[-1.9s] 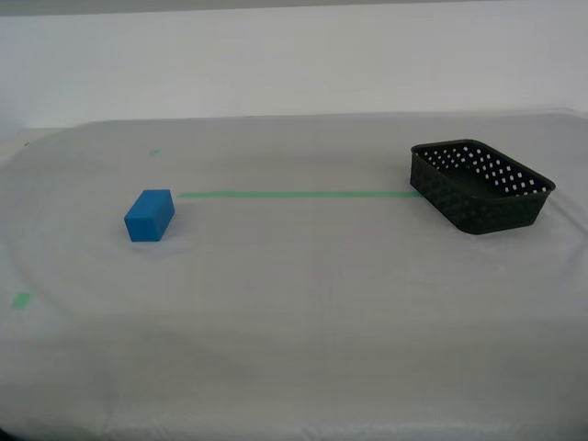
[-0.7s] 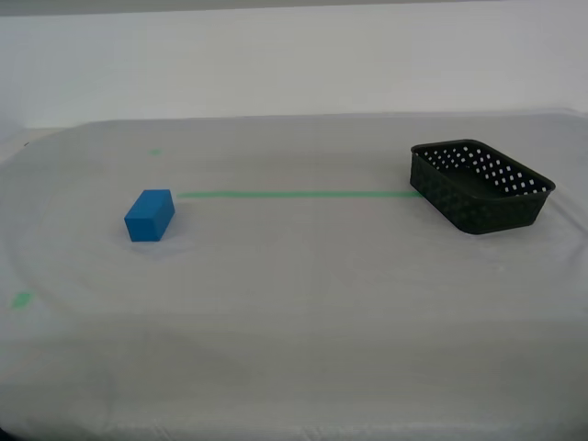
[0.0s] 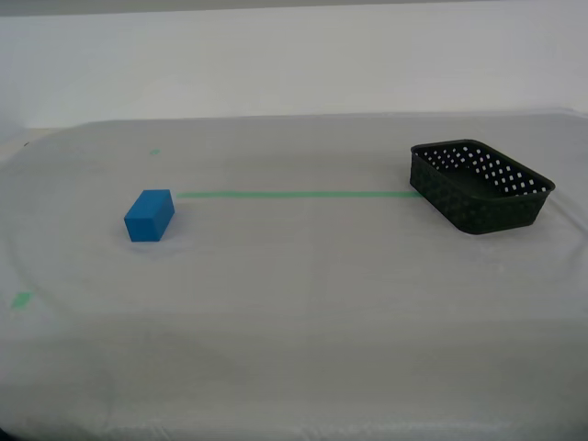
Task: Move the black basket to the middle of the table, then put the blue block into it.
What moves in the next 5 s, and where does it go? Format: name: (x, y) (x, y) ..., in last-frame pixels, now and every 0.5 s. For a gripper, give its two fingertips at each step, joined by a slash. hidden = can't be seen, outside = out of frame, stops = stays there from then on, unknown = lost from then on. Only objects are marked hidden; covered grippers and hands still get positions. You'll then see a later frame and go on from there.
robot's right gripper: outside outside outside outside outside outside outside outside outside outside (569, 61)/(569, 61)

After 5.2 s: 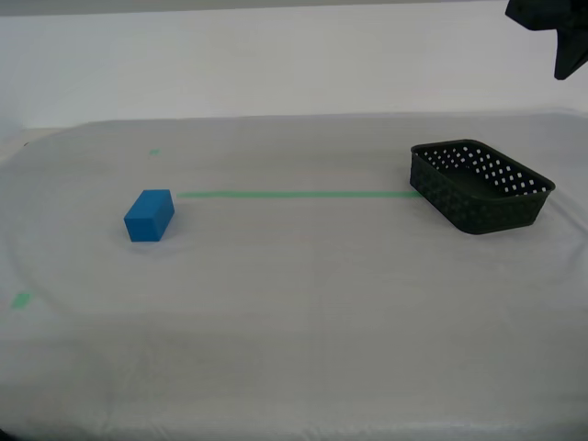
robot's right gripper: (560, 77)/(560, 77) (526, 100)/(526, 100) (522, 103)/(523, 103) (511, 103)/(529, 103) (495, 103)/(541, 101) (483, 129)/(529, 128) (473, 162)/(518, 160) (468, 169)/(511, 166) (471, 177)/(510, 172) (474, 181)/(508, 176) (480, 177)/(501, 173)

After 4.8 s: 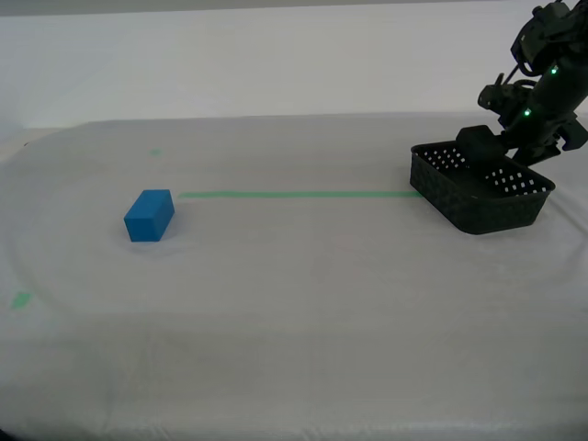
black perforated basket: (481, 186) (478, 185) (475, 185) (476, 155) (479, 108) (428, 100) (375, 87) (357, 97) (344, 119) (331, 143) (317, 166)
robot's right gripper: (477, 178)/(504, 173) (485, 177)/(497, 175) (492, 178)/(492, 178) (499, 156)/(499, 156) (503, 106)/(503, 106) (460, 96)/(460, 96) (401, 92)/(401, 92) (390, 96)/(390, 96) (366, 125)/(366, 125) (345, 155)/(346, 155) (346, 163)/(346, 164)

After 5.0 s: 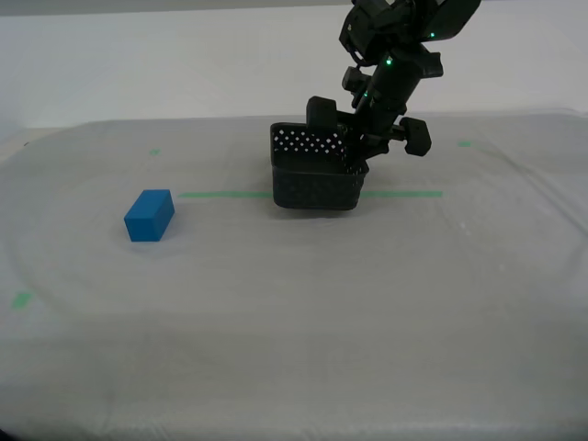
black perforated basket: (317, 166) (317, 167) (326, 171) (332, 178) (329, 181) stops
robot's right gripper: (346, 163)/(346, 164) (346, 163)/(346, 164) (354, 166)/(355, 166) (362, 169)/(362, 169) (361, 169)/(361, 169) (344, 168)/(372, 170) (328, 161)/(372, 164) (348, 116)/(397, 120) (444, 88)/(499, 91) (514, 96)/(576, 97) (522, 97)/(586, 94)

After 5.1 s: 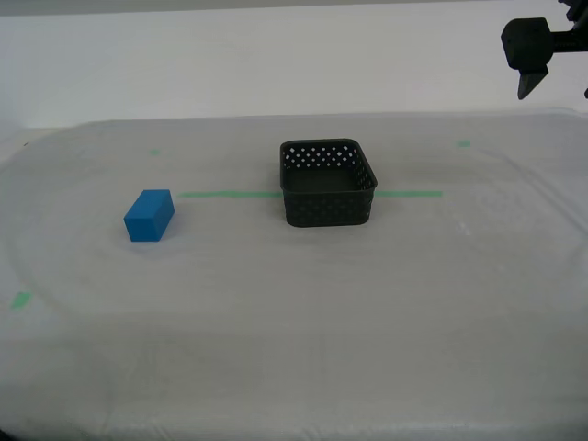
robot's left gripper: outside outside outside outside outside outside outside (16, 20)/(16, 20) (46, 62)/(46, 62) (97, 75)/(97, 75) (95, 78)/(104, 76)

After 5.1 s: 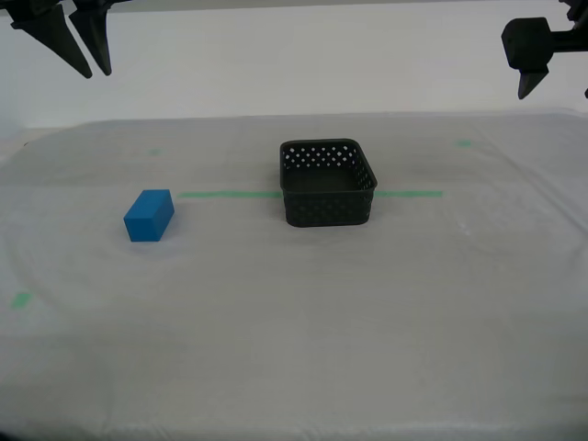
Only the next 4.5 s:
robot's left gripper: (92, 78)/(107, 76) (79, 79)/(121, 74) (66, 85)/(122, 77) (89, 85)/(144, 76) (107, 139)/(159, 132) (108, 148)/(157, 146) (106, 148)/(155, 149) (113, 177)/(160, 177) (117, 182)/(163, 182) (120, 194)/(166, 192)

